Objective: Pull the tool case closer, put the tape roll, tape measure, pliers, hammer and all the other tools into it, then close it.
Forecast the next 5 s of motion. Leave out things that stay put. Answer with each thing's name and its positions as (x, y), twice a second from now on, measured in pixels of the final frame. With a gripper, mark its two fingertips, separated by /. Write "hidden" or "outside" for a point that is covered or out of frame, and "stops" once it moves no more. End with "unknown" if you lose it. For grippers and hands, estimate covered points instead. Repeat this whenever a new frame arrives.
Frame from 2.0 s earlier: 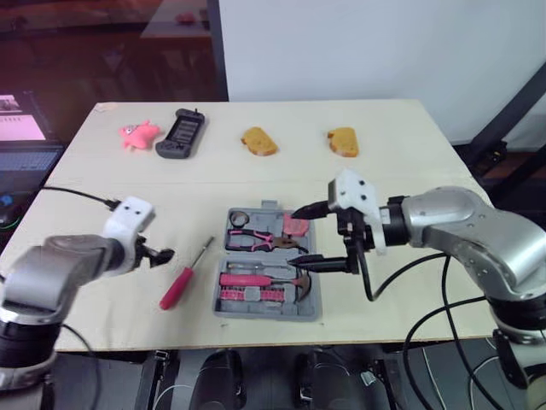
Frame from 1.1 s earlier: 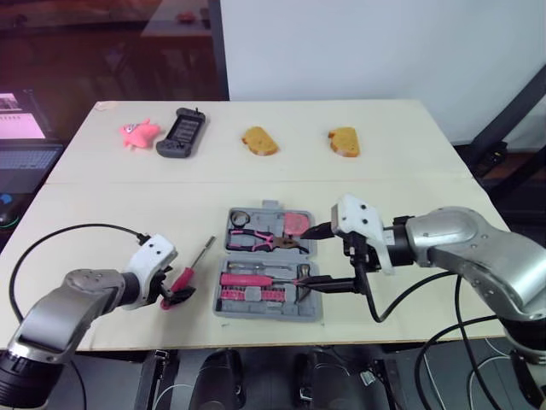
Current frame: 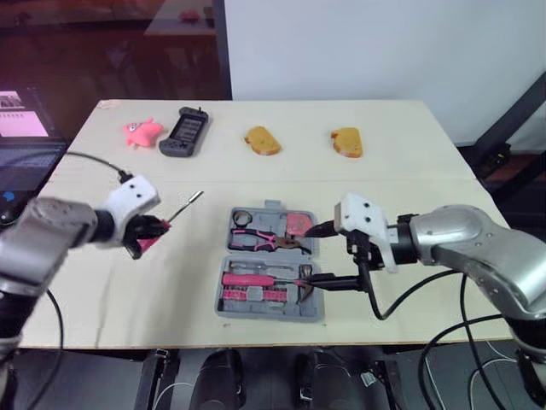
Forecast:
pink-handled screwdriver: (162, 227) (201, 274) (234, 300) (245, 299) (255, 304) (259, 303) (263, 305) (266, 305) stops
left gripper: (169, 230)/(160, 220) (204, 280)/(201, 265) (232, 307)/(231, 292) (244, 305)/(244, 291) (254, 310)/(255, 295) (258, 309)/(259, 295) (262, 311)/(263, 297) (265, 311)/(266, 297) stops
right gripper: (304, 235)/(299, 280) (342, 249)/(338, 294) (346, 267)/(345, 316) (345, 271)/(341, 320) (346, 275)/(340, 324) (351, 278)/(345, 327) (355, 278)/(348, 327) (357, 284)/(352, 333) (358, 289)/(355, 339) (360, 294)/(359, 344) (356, 292)/(356, 340)

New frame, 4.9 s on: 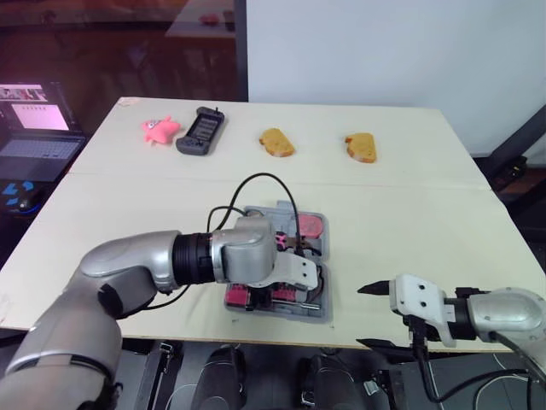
left gripper: (265, 307)/(267, 294) (269, 309)/(271, 296) (271, 311)/(273, 296) (273, 314)/(275, 295) (276, 308)/(275, 294) (278, 303)/(275, 294) (279, 291)/(276, 286) (277, 297)/(274, 292) (266, 288)/(264, 283) (249, 272)/(247, 268) (225, 254)/(223, 251)
right gripper: (357, 291)/(356, 340) (356, 292)/(355, 341) (355, 293)/(353, 341) (353, 292)/(351, 341) (355, 290)/(354, 339) (356, 289)/(358, 338) (357, 283)/(358, 333) (357, 282)/(358, 331) (362, 276)/(359, 322) (359, 268)/(356, 302) (343, 263)/(344, 270)

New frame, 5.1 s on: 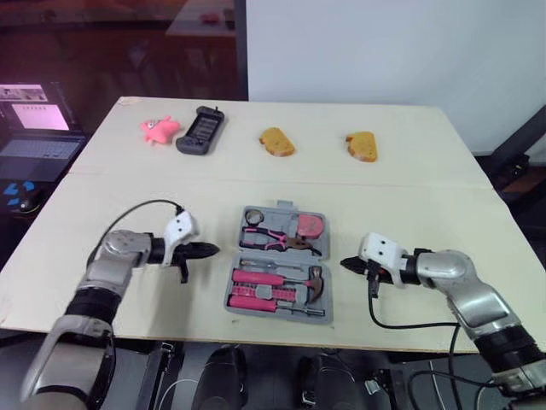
pink-handled screwdriver: (270, 306) (269, 307) (273, 307) (275, 321) (275, 326) (276, 331) (276, 331) (276, 331) (275, 331) stops
gray plastic tool case: (281, 266) (279, 266) (282, 265) (282, 275) (282, 280) (282, 284) (283, 284) (283, 284) (282, 284) (276, 284) (277, 282)
left gripper: (220, 250)/(218, 248) (240, 253)/(238, 250) (241, 255)/(239, 253) (241, 266)/(239, 264) (237, 271)/(235, 269) (232, 276)/(230, 273) (252, 292)/(249, 289) (269, 317)/(266, 313) (270, 319)/(268, 314) (271, 320)/(269, 316) (260, 317)/(258, 313)
right gripper: (340, 261)/(341, 264) (326, 261)/(328, 263) (317, 257)/(319, 259) (319, 266)/(322, 269) (322, 271)/(324, 274) (324, 276)/(327, 278) (351, 267)/(347, 276) (340, 242)/(323, 251) (307, 237)/(303, 238) (295, 222)/(301, 229) (298, 216)/(304, 223)

